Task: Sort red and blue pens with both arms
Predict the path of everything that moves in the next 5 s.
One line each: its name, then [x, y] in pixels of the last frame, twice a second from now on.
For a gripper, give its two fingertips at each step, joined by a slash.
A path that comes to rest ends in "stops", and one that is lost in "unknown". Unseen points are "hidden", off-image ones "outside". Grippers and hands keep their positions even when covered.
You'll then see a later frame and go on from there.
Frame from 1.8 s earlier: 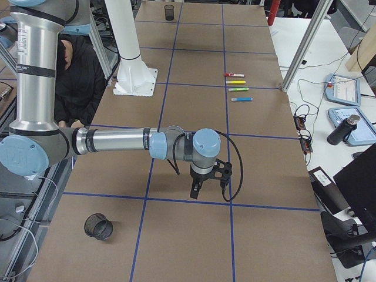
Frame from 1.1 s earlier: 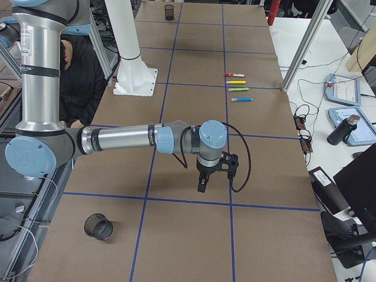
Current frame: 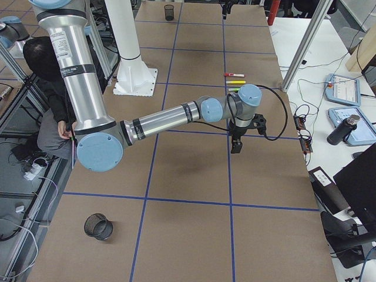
red and white pen: [234, 75] [234, 75] [234, 75] [234, 75] [234, 75] [234, 75] [234, 75] [234, 75] [235, 73] [236, 69] [236, 64]
robot's left gripper: [228, 15]/[224, 20] [231, 39]/[228, 45] [233, 54]/[231, 60] [231, 63]/[229, 70] [231, 68]/[230, 75] [230, 71]/[229, 76] [230, 72]/[229, 77] [229, 73]/[228, 77] [228, 74]/[228, 77] [228, 75]/[228, 77] [230, 68]/[230, 70]

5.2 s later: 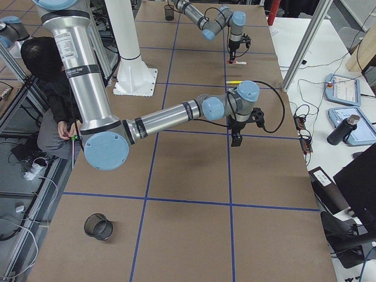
red and white pen: [237, 62] [238, 46] [239, 30] [240, 26] [240, 25] [240, 25] [240, 24] [240, 24] [239, 23] [237, 22] [236, 20]
blue pen: hidden hidden [241, 99] [241, 99] [241, 99] [241, 99] [241, 99] [241, 99] [243, 99] [246, 98] [249, 97]
robot's left gripper: [230, 63]/[230, 64] [229, 44]/[229, 46] [232, 30]/[233, 31] [233, 26]/[234, 28] [233, 26]/[234, 28] [233, 26]/[234, 27] [233, 26]/[234, 27] [233, 26]/[234, 27] [233, 25]/[234, 27] [232, 25]/[233, 26] [229, 23]/[229, 24]
robot's right gripper: [230, 130]/[233, 145] [238, 110]/[242, 125] [244, 99]/[248, 111] [243, 95]/[245, 105] [240, 92]/[240, 101] [237, 94]/[238, 102] [237, 97]/[237, 103] [236, 98]/[236, 103] [236, 100]/[236, 103] [237, 99]/[237, 101] [242, 96]/[243, 98]

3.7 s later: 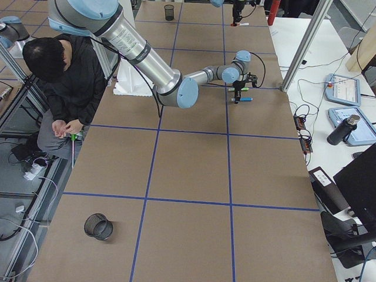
blue pen: [241, 99] [244, 99] [247, 98] [250, 97] [256, 114] [257, 133] [250, 157] [242, 181] [229, 189] [212, 188] [205, 189]
robot's left gripper: [233, 26]/[234, 27] [233, 25]/[234, 27] [232, 25]/[232, 26] [227, 19]/[228, 21] [221, 8]/[221, 9] outside outside outside outside outside outside/[164, 0]
robot's right gripper: [236, 99]/[236, 104] [236, 100]/[236, 102] [239, 96]/[239, 98] [244, 99]/[244, 101] [247, 112]/[248, 114] [255, 136]/[257, 138] [257, 167]/[259, 169] [242, 186]/[244, 189] [214, 193]/[215, 197] [200, 187]/[201, 191] [196, 187]/[197, 191]

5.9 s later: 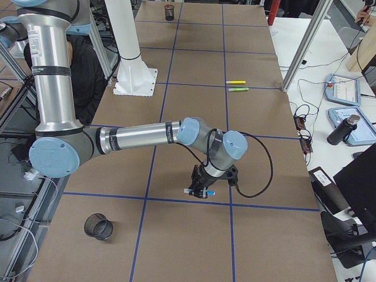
blue pen: [199, 192] [190, 194] [164, 202] [128, 212] [98, 217] [80, 219] [80, 219] [79, 220] hidden hidden hidden
robot's left gripper: [161, 2]/[166, 3] outside/[176, 0] outside outside outside outside outside outside outside outside outside
robot's right gripper: [190, 190]/[191, 194] [183, 191]/[183, 195] [158, 196]/[157, 201] [120, 208]/[119, 213] [87, 211]/[85, 215] [75, 213]/[73, 217] [75, 213]/[72, 217] [76, 213]/[73, 217] [78, 211]/[72, 220] [96, 218]/[81, 240] [129, 234]/[114, 257]

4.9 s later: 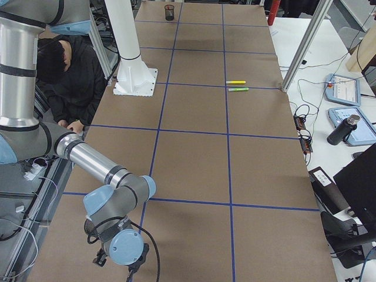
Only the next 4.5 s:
robot's right gripper: [122, 231]/[106, 254] [166, 230]/[153, 253] [200, 199]/[191, 221] [212, 174]/[206, 193] [219, 163]/[213, 183] [219, 174]/[213, 194] [219, 180]/[215, 200] [219, 178]/[215, 198] stops

